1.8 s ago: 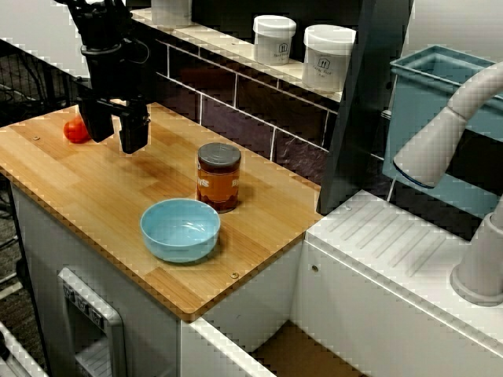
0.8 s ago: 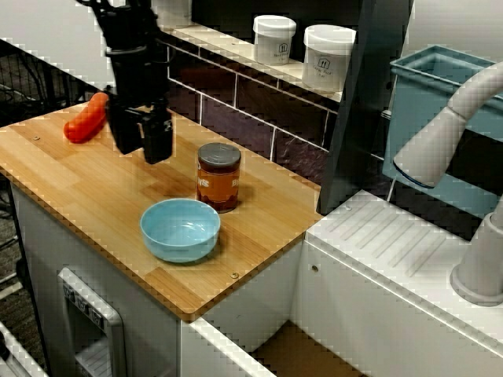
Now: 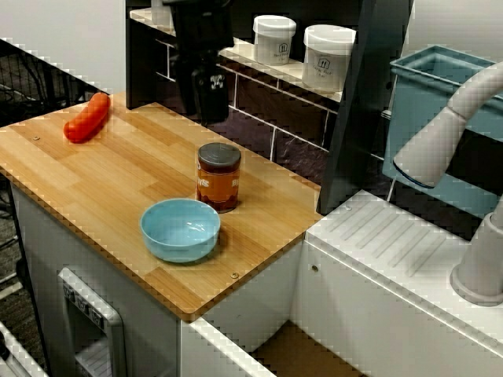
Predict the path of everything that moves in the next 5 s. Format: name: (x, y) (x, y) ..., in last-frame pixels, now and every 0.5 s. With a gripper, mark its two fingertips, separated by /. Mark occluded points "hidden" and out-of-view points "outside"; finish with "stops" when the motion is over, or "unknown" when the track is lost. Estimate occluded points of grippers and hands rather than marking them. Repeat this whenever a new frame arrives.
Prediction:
can of beans: (219, 177) (219, 177) (219, 177) (215, 176) (210, 173) (205, 171) (195, 168) (167, 166) (133, 164) (99, 162) (79, 160)
black robot gripper: (193, 114)/(214, 123) (223, 104)/(241, 113) (240, 130)/(259, 142) (247, 153)/(265, 168) (245, 175)/(265, 193) (242, 176)/(263, 194) (228, 164)/(250, 180) (191, 153)/(213, 168) (150, 143)/(171, 157) (109, 133)/(129, 146) (76, 121)/(95, 134)

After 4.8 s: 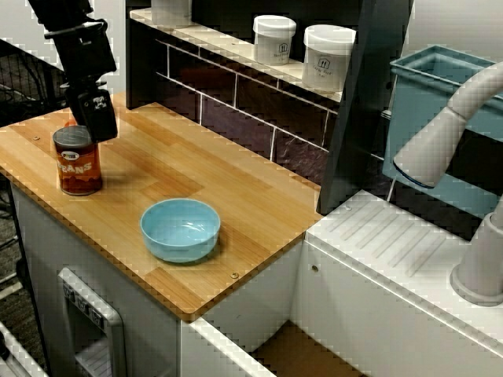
can of beans: (79, 160) (79, 160) (79, 160) (79, 160) (79, 160) (79, 160) (79, 160) (92, 158) (115, 149) (147, 135) (155, 132)
black robot gripper: (84, 127)/(104, 140) (65, 112)/(83, 124) (45, 96)/(62, 108) (11, 107)/(25, 119) (12, 131)/(27, 143) (26, 155)/(41, 167) (39, 178)/(56, 191) (61, 184)/(69, 188) (85, 171)/(92, 175) (116, 149)/(123, 153) (123, 147)/(136, 152)

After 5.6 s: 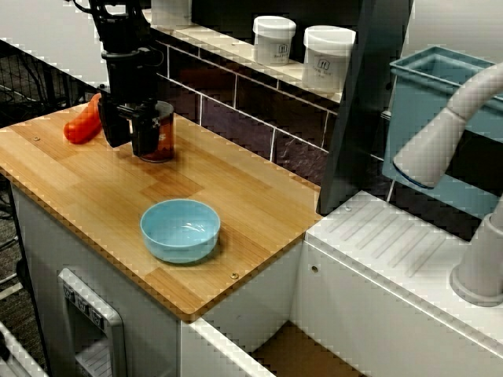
red toy sausage: (88, 119) (88, 119) (88, 119) (88, 119) (88, 119) (88, 119) (88, 119) (89, 119) (89, 119) (92, 106) (96, 83)
black robot gripper: (117, 145)/(145, 154) (95, 127)/(121, 133) (72, 109)/(98, 111) (67, 95)/(94, 98) (69, 82)/(99, 87) (59, 86)/(90, 91) (64, 97)/(96, 103) (73, 108)/(105, 117) (77, 119)/(107, 129) (78, 110)/(104, 119) (81, 87)/(106, 96)

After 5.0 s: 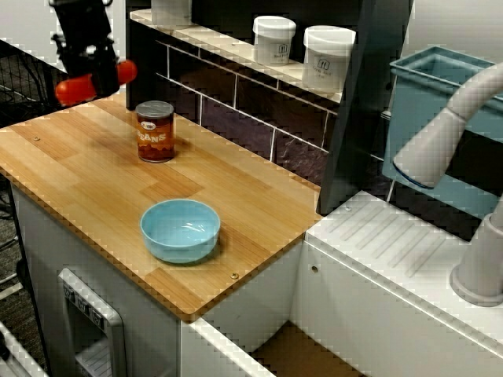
red toy sausage: (96, 83) (113, 81) (152, 115) (173, 150) (172, 176) (174, 188) (182, 195) (189, 201) stops
black robot gripper: (81, 87)/(106, 96) (99, 86)/(122, 96) (138, 123)/(161, 135) (157, 157)/(180, 172) (156, 183)/(178, 199) (156, 197)/(179, 214) (163, 206)/(187, 224) (165, 208)/(190, 227) (149, 182)/(174, 200) (132, 156)/(159, 173) (126, 124)/(154, 137)

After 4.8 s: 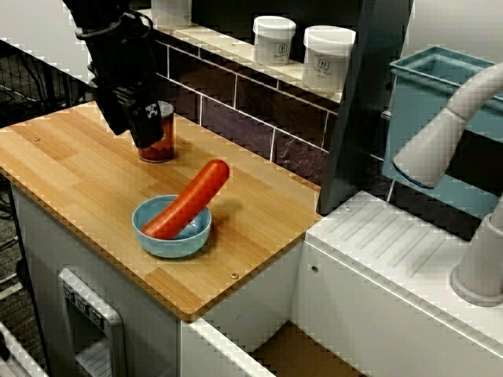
can of beans: (155, 132) (155, 132) (155, 132) (155, 132) (155, 132) (146, 128) (125, 121) (113, 116) stops
black robot gripper: (120, 132)/(149, 145) (138, 119)/(166, 130) (167, 126)/(197, 138) (183, 133)/(209, 144) (186, 139)/(193, 141) (166, 130)/(174, 132) (140, 116)/(148, 118) (117, 100)/(125, 102) (97, 94)/(117, 97) (62, 80)/(89, 82) (35, 76)/(64, 79)

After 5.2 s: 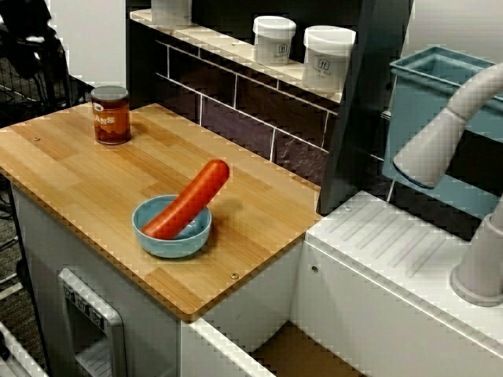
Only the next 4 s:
can of beans: (112, 115) (112, 115) (111, 118) (106, 128) (98, 139) (95, 142) stops
black robot gripper: (26, 76)/(56, 79) (64, 91)/(96, 96) (88, 102)/(122, 106) (88, 113)/(126, 117) (86, 125)/(127, 130) (87, 129)/(129, 134) (78, 120)/(115, 124) (68, 110)/(97, 112) (57, 99)/(79, 101)

